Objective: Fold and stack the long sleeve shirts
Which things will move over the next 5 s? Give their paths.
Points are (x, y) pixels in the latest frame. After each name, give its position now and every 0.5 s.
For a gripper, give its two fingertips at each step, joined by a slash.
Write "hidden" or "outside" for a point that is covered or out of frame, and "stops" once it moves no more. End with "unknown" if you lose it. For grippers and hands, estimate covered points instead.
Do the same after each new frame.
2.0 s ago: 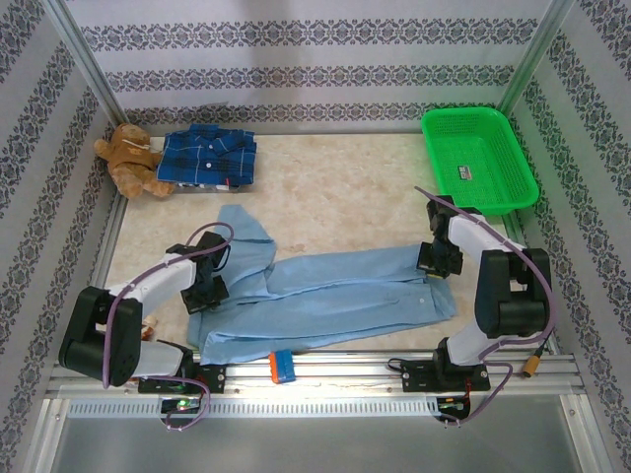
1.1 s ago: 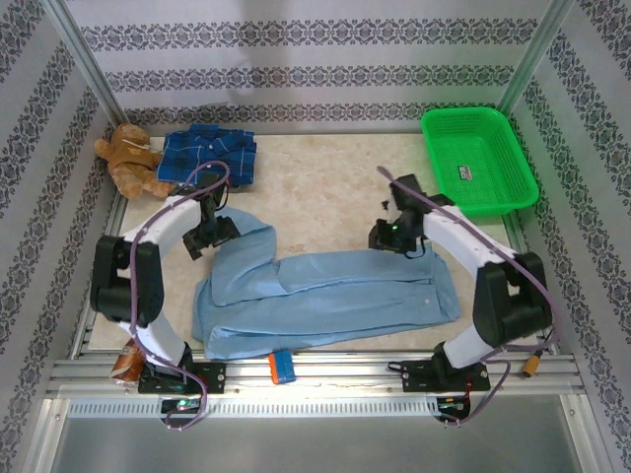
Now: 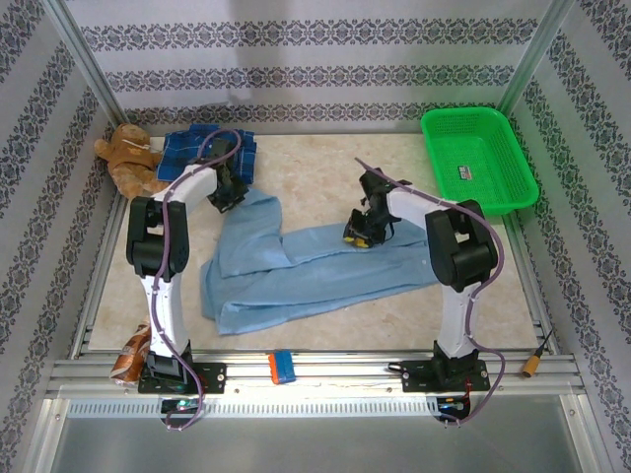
light blue long sleeve shirt: (315, 268) (319, 239) (323, 210) (320, 209) (317, 215) stops
robot's left gripper: (235, 203)/(237, 202) (249, 146)/(250, 144) (255, 155)/(258, 154) (257, 230)/(261, 228) (236, 276)/(260, 264) (202, 261)/(229, 239) (131, 187)/(161, 159) (123, 174)/(159, 152) (124, 175)/(161, 154) (127, 182)/(164, 161) (131, 188)/(166, 167)
robot's right gripper: (349, 240)/(357, 244) (358, 194)/(364, 199) (356, 183)/(362, 190) (355, 182)/(362, 189) (351, 179)/(360, 190) (320, 181)/(339, 188) (236, 269)/(253, 257) (230, 271)/(244, 256) (235, 275)/(246, 262) (238, 265)/(240, 263) (231, 240)/(231, 240)

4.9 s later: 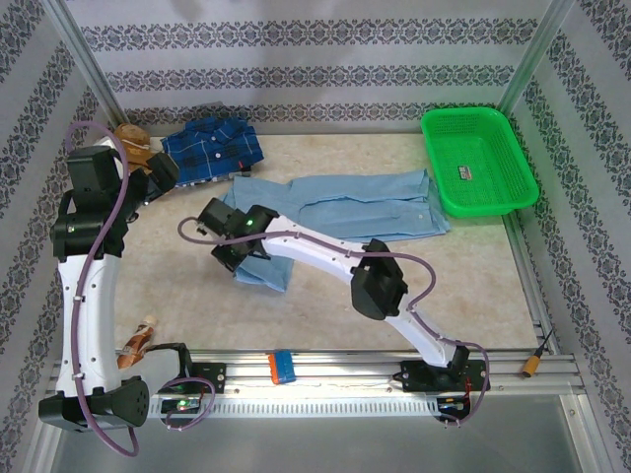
light blue long sleeve shirt: (315, 218) (319, 211) (320, 209) (322, 209) (325, 210) (326, 210) (326, 212) (326, 213) (326, 214) (324, 216) (318, 227)
robot's left gripper: (130, 187)/(166, 166) (145, 192)/(177, 170) (184, 208)/(216, 190) (230, 207)/(263, 194) (258, 198)/(287, 183) (261, 198)/(289, 185) (251, 202)/(279, 191) (246, 209)/(276, 203) (263, 192)/(290, 183) (252, 228)/(277, 219) (239, 224)/(266, 220)
robot's right gripper: (230, 252)/(231, 251) (248, 169)/(249, 169) (310, 128)/(310, 128) (359, 141)/(359, 141) (379, 148)/(379, 148) (381, 162)/(382, 162) (397, 177)/(398, 178) (404, 184)/(417, 192) (377, 178)/(387, 181) (388, 203)/(396, 206) (386, 235)/(395, 237)

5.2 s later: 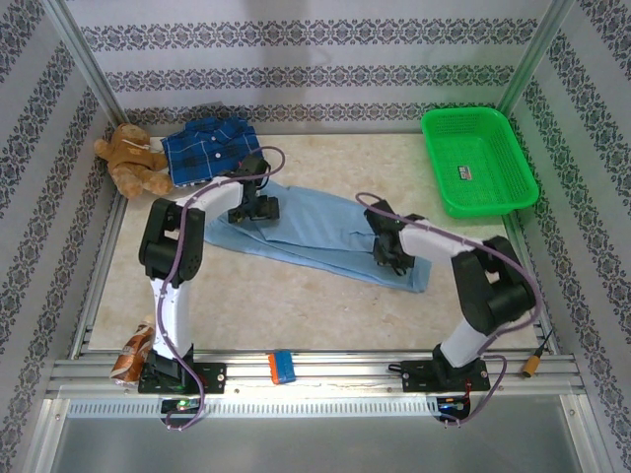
light blue long sleeve shirt: (317, 236) (347, 243) (347, 244) (339, 242) (332, 239) (325, 237) (325, 237) (325, 237) (326, 237) (331, 236) (332, 233)
robot's left gripper: (241, 217)/(269, 215) (290, 185)/(317, 186) (304, 169)/(329, 166) (317, 155)/(337, 145) (300, 120)/(321, 105) (254, 257)/(279, 244) (265, 310)/(284, 299) (275, 316)/(292, 306) (276, 319)/(289, 311) (291, 316)/(292, 315) (299, 303)/(299, 303)
robot's right gripper: (388, 259)/(397, 261) (386, 302)/(396, 305) (349, 308)/(359, 312) (298, 307)/(308, 312) (309, 274)/(327, 285) (357, 308)/(378, 316) (350, 319)/(368, 325) (348, 318)/(364, 324) (350, 319)/(364, 325) (360, 322)/(361, 323) (362, 313)/(362, 313)

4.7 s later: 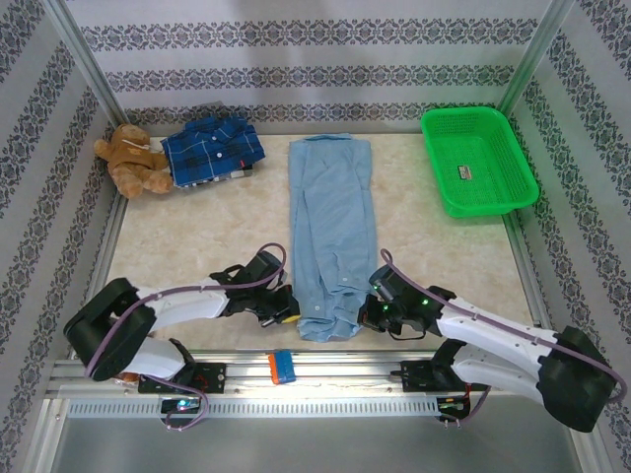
light blue long sleeve shirt: (332, 236) (332, 231) (332, 203) (333, 199) stops
robot's left gripper: (299, 315)/(299, 315) (300, 289)/(301, 289) (299, 233)/(299, 232) (296, 213)/(296, 213) (297, 205)/(298, 205) (290, 202)/(300, 187) (266, 176)/(286, 158) (298, 252)/(304, 249) (297, 259)/(302, 258) (300, 244)/(307, 241) (305, 261)/(311, 259)
robot's right gripper: (360, 320)/(360, 321) (364, 297)/(364, 297) (368, 244)/(369, 244) (372, 217)/(372, 217) (369, 211)/(369, 211) (357, 188)/(367, 196) (385, 166)/(396, 176) (366, 239)/(367, 240) (335, 184)/(339, 187) (348, 174)/(358, 181) (343, 216)/(344, 217)

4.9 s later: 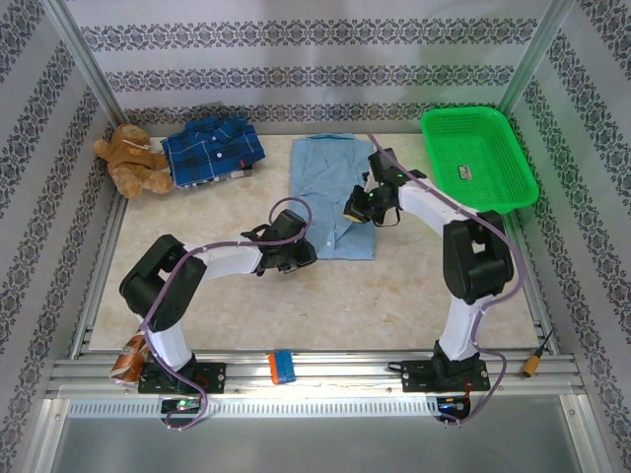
light blue long sleeve shirt: (331, 198) (330, 195) (329, 193) (329, 195) (349, 218) (378, 249) stops
robot's left gripper: (307, 260)/(313, 257) (304, 262)/(309, 260) (291, 258)/(299, 254) (292, 256)/(302, 248) (280, 246)/(291, 238) (271, 229)/(289, 217) (298, 278)/(313, 274) (313, 298)/(328, 295) (317, 303)/(330, 301) (320, 303)/(332, 301) (311, 279)/(335, 274)
robot's right gripper: (346, 214)/(348, 215) (325, 199)/(335, 207) (339, 192)/(356, 204) (342, 237)/(346, 239) (312, 279)/(316, 282) (285, 252)/(299, 265) (354, 248)/(371, 249) (355, 262)/(369, 261) (357, 252)/(358, 252) (365, 244)/(365, 243) (371, 226)/(387, 226)

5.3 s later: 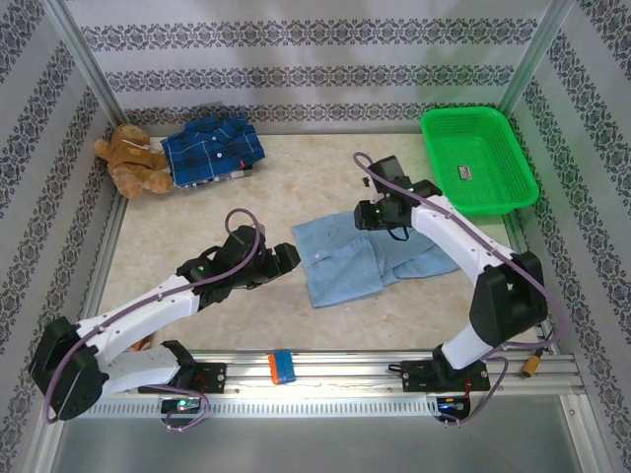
light blue long sleeve shirt: (378, 249) (378, 249) (378, 249) (378, 249) (355, 255) (333, 261) (303, 263) (290, 264) (300, 269) (310, 275) (317, 278)
robot's left gripper: (274, 268)/(297, 257) (291, 273)/(308, 263) (300, 268)/(314, 258) (310, 259)/(314, 256) (290, 252)/(291, 252) (266, 247)/(267, 247) (252, 228)/(253, 228) (251, 223)/(252, 223) (277, 234)/(278, 234) (300, 245)/(300, 245) (323, 251)/(324, 251)
robot's right gripper: (361, 221)/(373, 221) (357, 243)/(364, 243) (360, 246)/(366, 246) (360, 246)/(366, 246) (356, 240)/(366, 242) (327, 254)/(328, 254) (284, 263)/(284, 263) (293, 247)/(301, 252) (360, 250)/(371, 255) (366, 268)/(375, 272) (368, 270)/(375, 273)

